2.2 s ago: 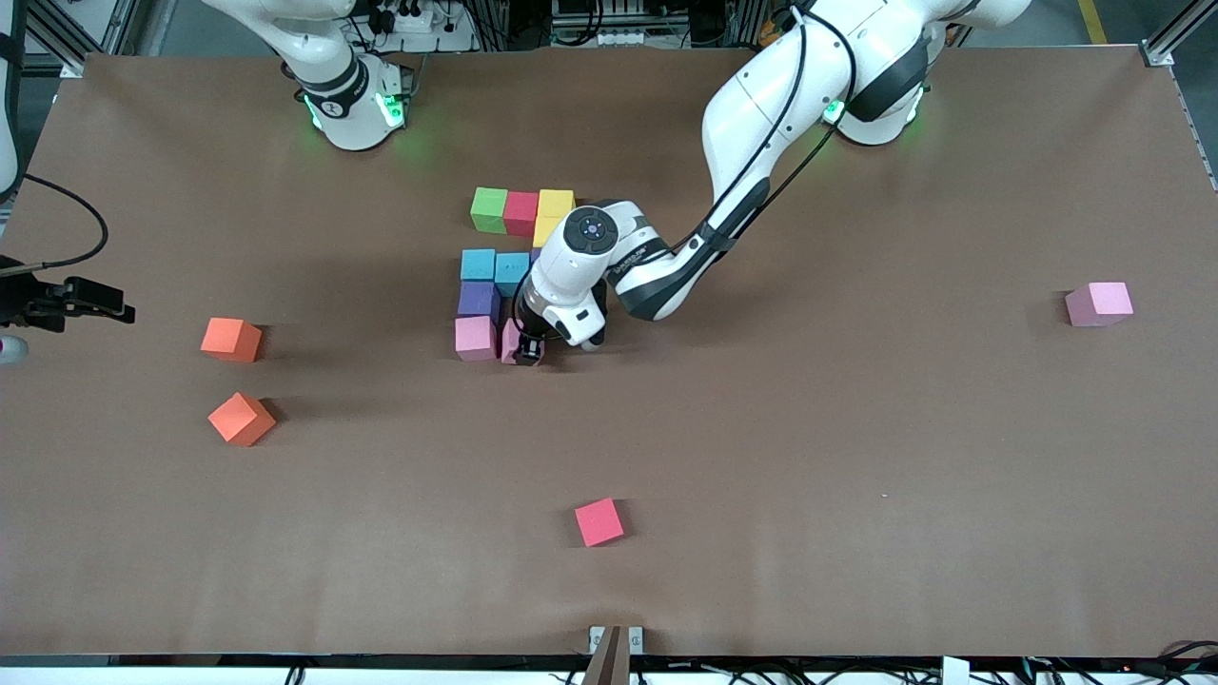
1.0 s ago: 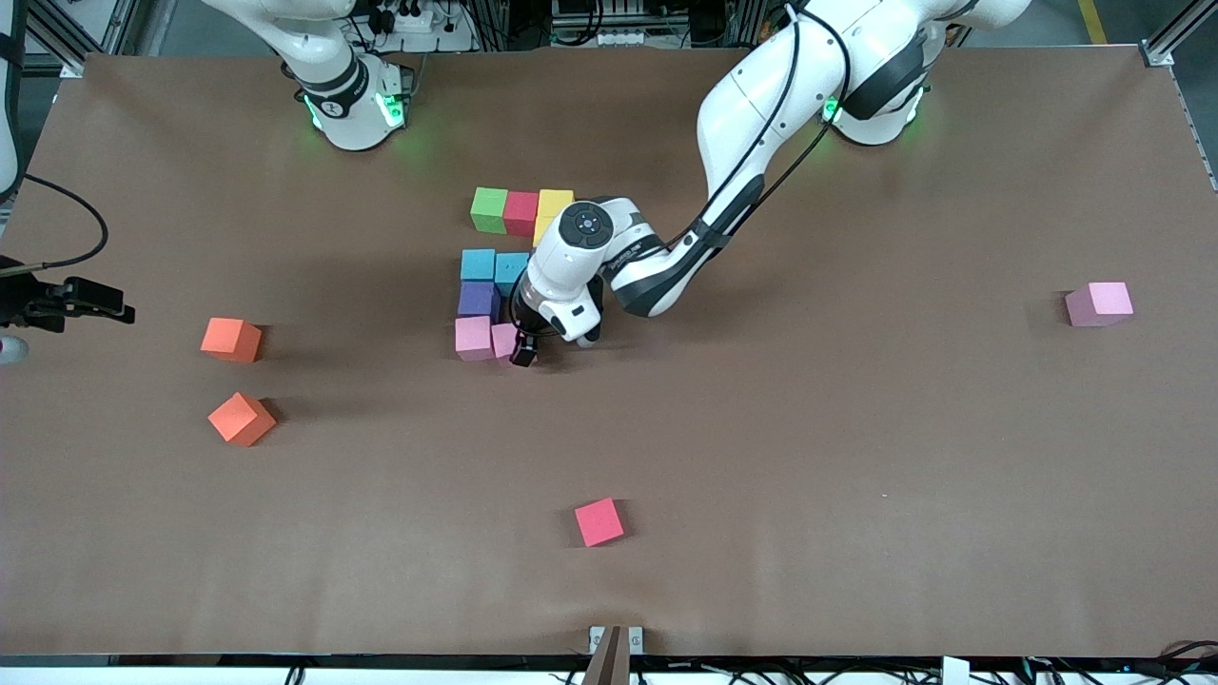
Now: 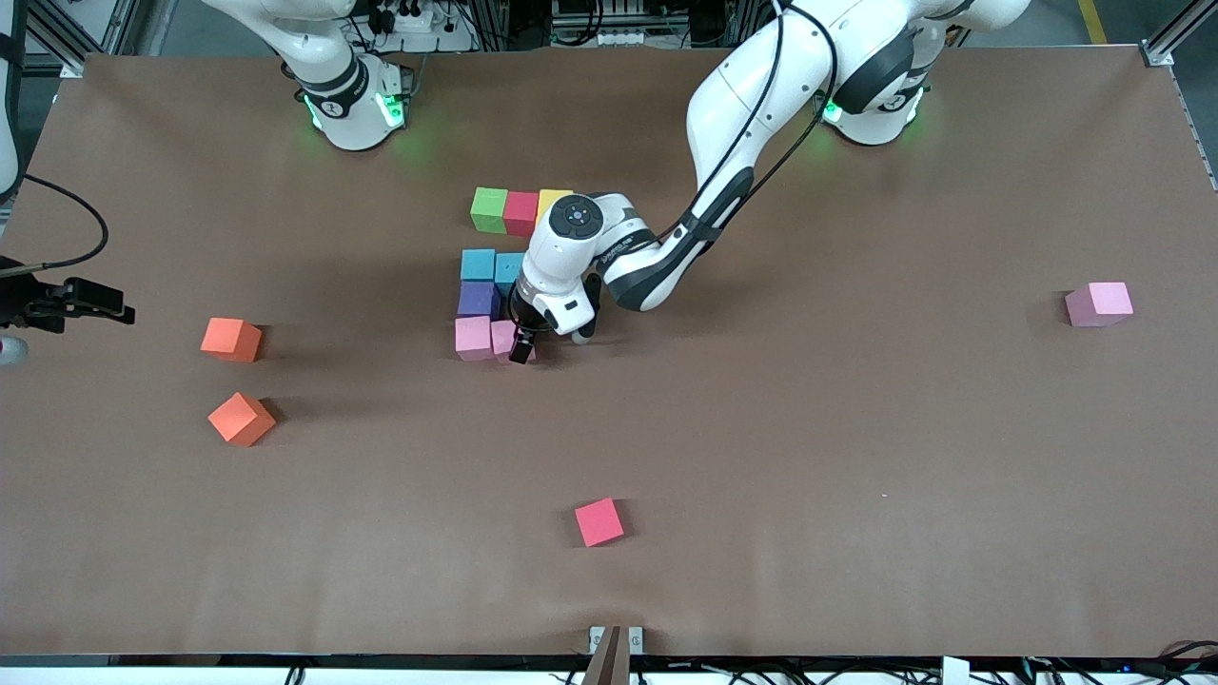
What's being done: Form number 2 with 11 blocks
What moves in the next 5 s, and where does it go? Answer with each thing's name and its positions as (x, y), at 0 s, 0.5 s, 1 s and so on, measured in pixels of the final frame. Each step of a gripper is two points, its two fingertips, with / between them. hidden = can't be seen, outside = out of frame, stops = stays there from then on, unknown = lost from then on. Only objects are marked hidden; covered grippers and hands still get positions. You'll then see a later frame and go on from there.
robot's left gripper: (513, 357)/(522, 316) (511, 358)/(523, 317) (510, 358)/(526, 319) (509, 357)/(526, 319) (508, 356)/(527, 318) (510, 365)/(528, 327) (509, 368)/(527, 328) (511, 366)/(528, 326) (521, 359)/(538, 319) (521, 359)/(539, 320) (529, 365)/(547, 324)
robot's right gripper: (67, 326)/(132, 318) (67, 327)/(132, 318) (66, 327)/(131, 319) (70, 332)/(133, 324) (71, 334)/(135, 326) (107, 358)/(166, 351) (139, 383)/(194, 376) (147, 389)/(201, 382) stops

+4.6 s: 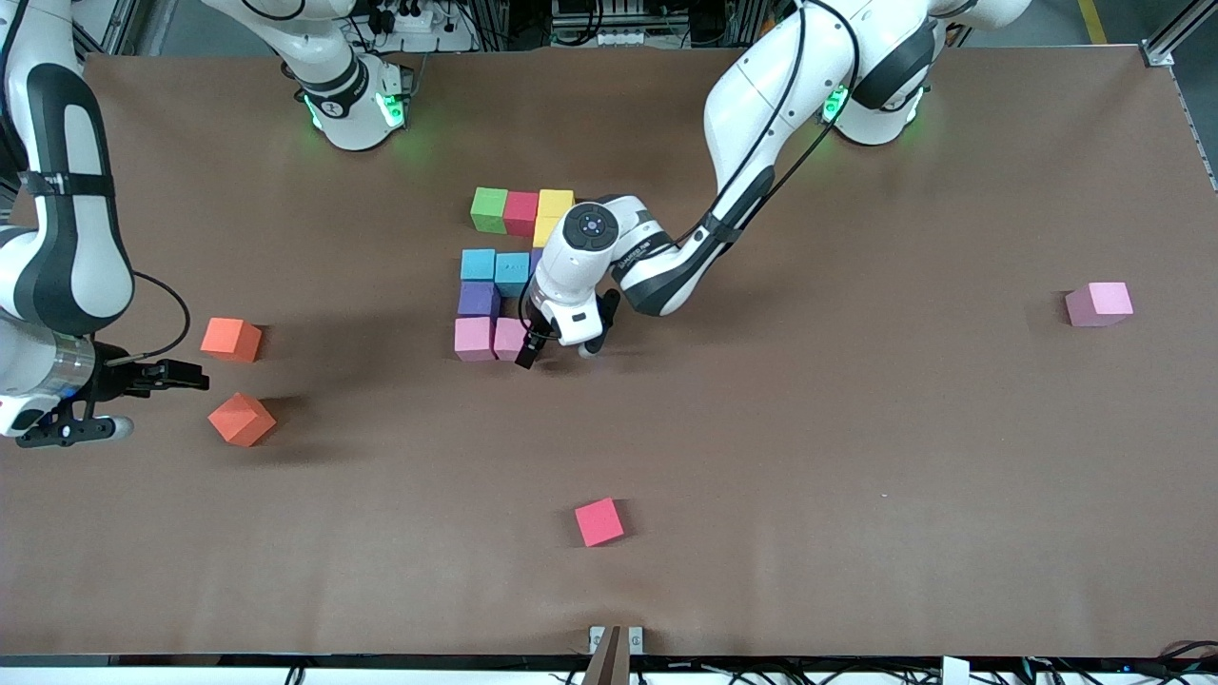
robot's left gripper: (523, 362)/(540, 322) (532, 366)/(551, 323) (569, 400)/(596, 358) (585, 390)/(625, 354) (580, 430)/(635, 414) (562, 449)/(622, 471) (573, 467)/(623, 503) (580, 467)/(624, 505) (578, 462)/(621, 499) (584, 469)/(627, 506) (607, 474)/(654, 510)
robot's right gripper: (151, 391)/(205, 384) (151, 392)/(206, 384) (163, 395)/(217, 387) (173, 404)/(227, 395) (172, 408)/(226, 399) (170, 408)/(224, 400) (170, 409)/(224, 400) (170, 409)/(224, 400) (170, 409)/(224, 400) (170, 409)/(224, 400) (144, 427)/(206, 412)

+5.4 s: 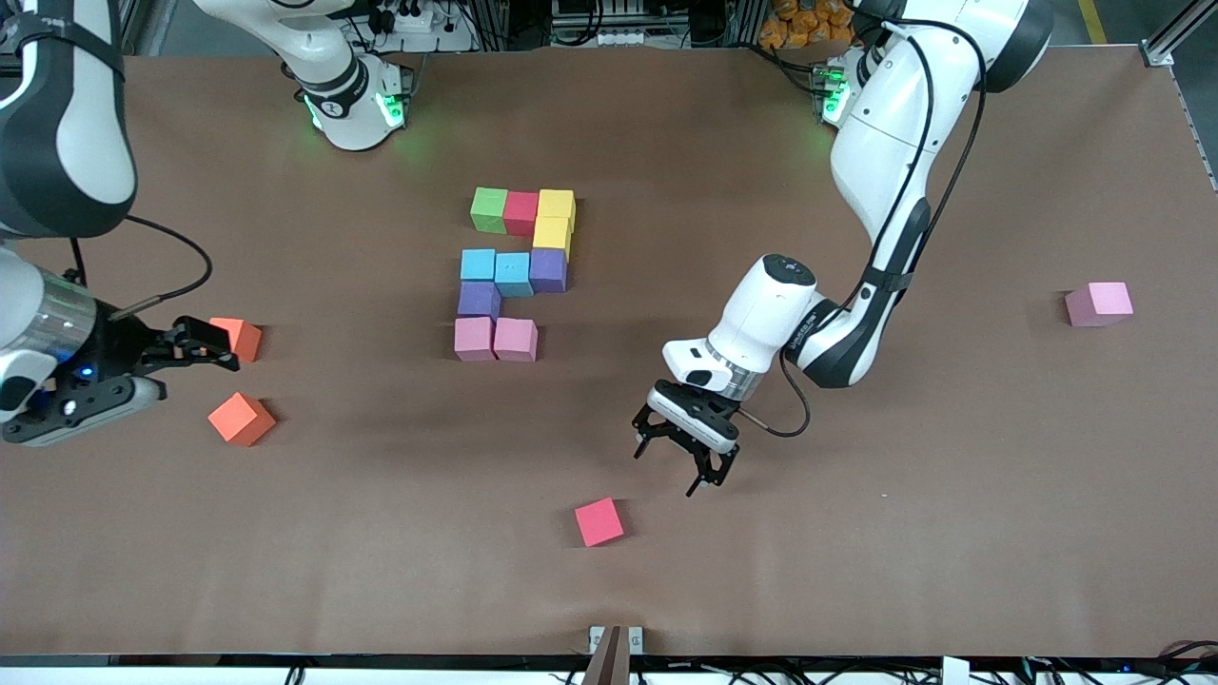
robot's left gripper: (638, 459)/(687, 494) (674, 437)/(721, 468) (732, 376)/(779, 403) (845, 351)/(897, 366) (882, 349)/(938, 357) (913, 333)/(968, 341) (1010, 300)/(1063, 299) (1077, 269)/(1128, 261) (1095, 275)/(1148, 271) (1099, 286)/(1151, 281) (1088, 293)/(1137, 289)
robot's right gripper: (168, 391)/(235, 365) (180, 385)/(245, 358) (196, 382)/(259, 356) (214, 410)/(273, 386) (226, 426)/(278, 398) (219, 429)/(270, 400) (229, 428)/(279, 398) (235, 430)/(284, 399) stops

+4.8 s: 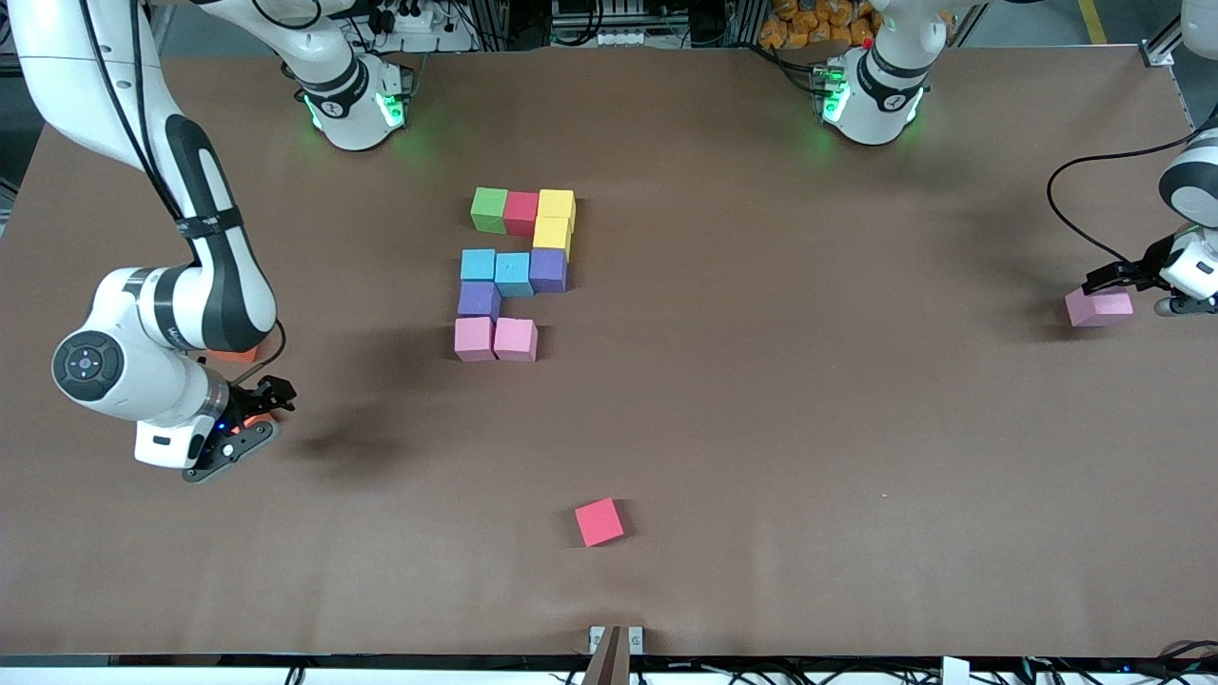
pink block: (1098, 304) (1098, 304) (1098, 304) (1098, 304) (1098, 304) (1097, 305) (1096, 306) (1059, 317) (1015, 344) (944, 373) (841, 380)
robot's left gripper: (1089, 290)/(1137, 286) (1093, 297)/(1142, 293) (1090, 297)/(1139, 294) (1086, 299)/(1134, 295) (1082, 301)/(1130, 297) (1080, 303)/(1126, 300) (1084, 307)/(1116, 306) (1051, 316)/(1080, 315) (1000, 343)/(1029, 345) (937, 379)/(967, 377) (841, 391)/(868, 379)

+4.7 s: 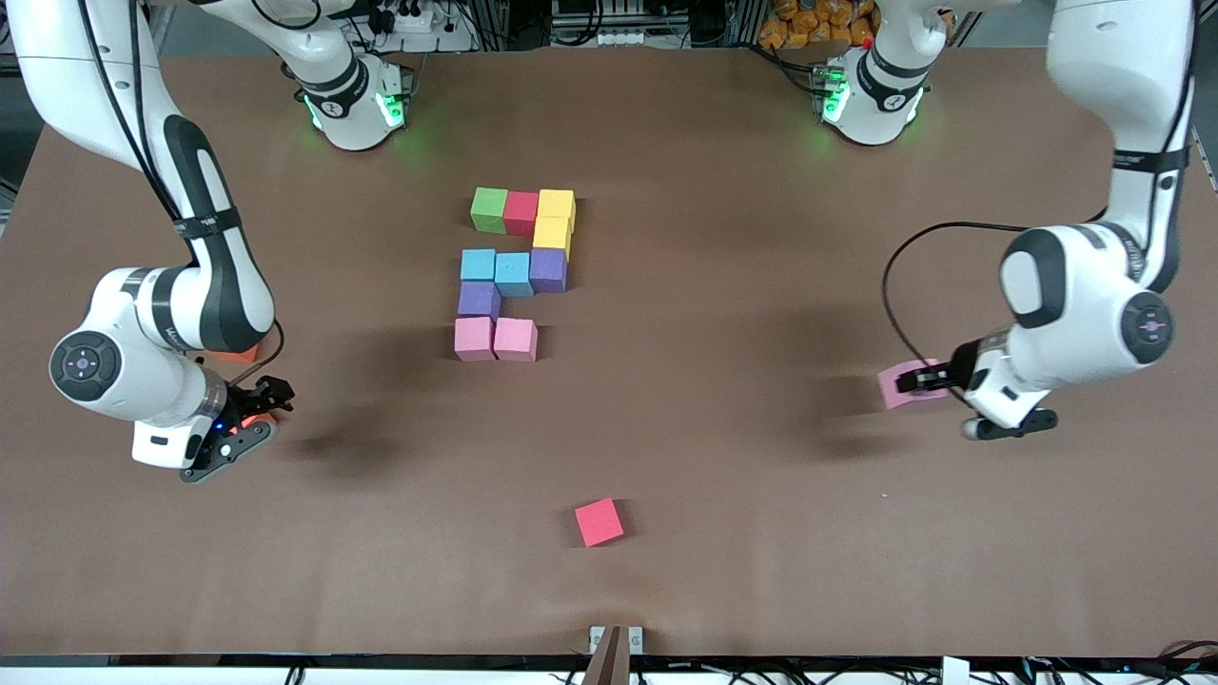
pink block: (912, 384) (801, 377) (734, 374) (688, 360) (661, 358) (631, 365) (585, 349) (574, 361) (567, 353) (563, 350) (557, 348)
robot's left gripper: (903, 387)/(933, 382) (790, 390)/(815, 372) (738, 390)/(755, 362) (689, 377)/(700, 346) (670, 379)/(671, 345) (631, 383)/(629, 352) (589, 361)/(584, 331) (578, 374)/(573, 344) (569, 365)/(565, 335) (565, 362)/(561, 333) (559, 361)/(556, 331)

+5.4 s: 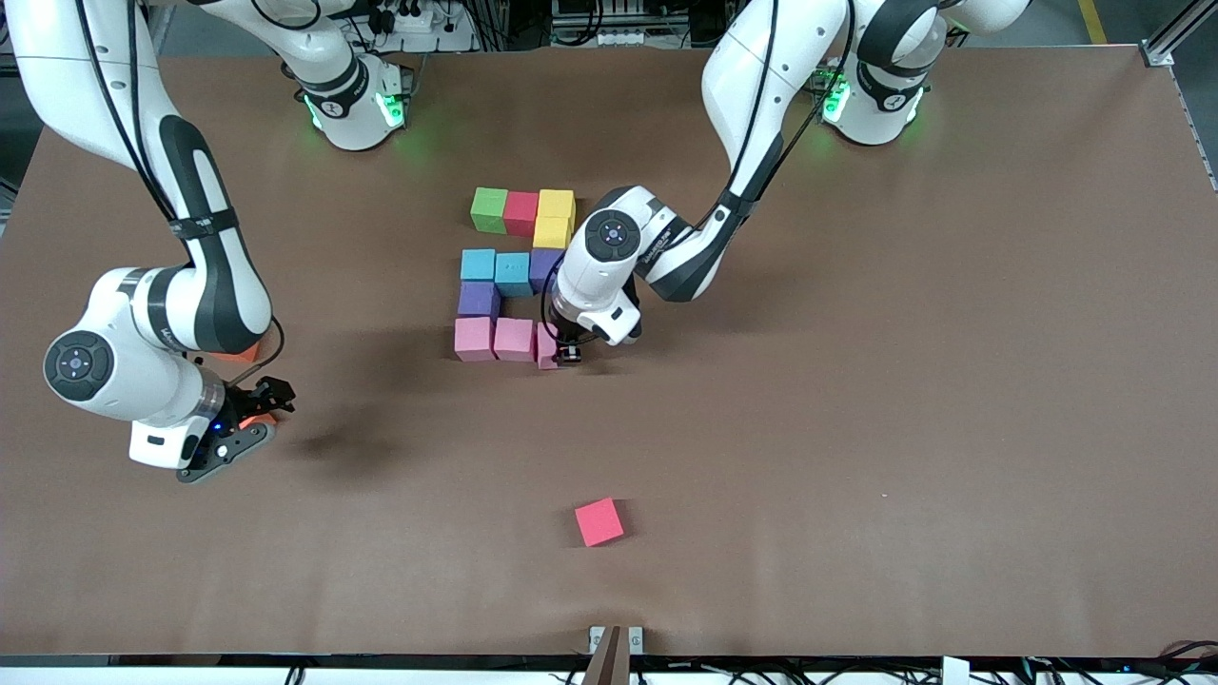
robot's left gripper: (557, 358)/(553, 329) (555, 356)/(551, 327) (552, 356)/(548, 326) (552, 356)/(548, 327) (556, 361)/(551, 321) (556, 363)/(553, 318) (551, 359)/(552, 315) (546, 354)/(551, 311) (544, 357)/(550, 313) (537, 358)/(543, 314) (522, 336)/(530, 291)

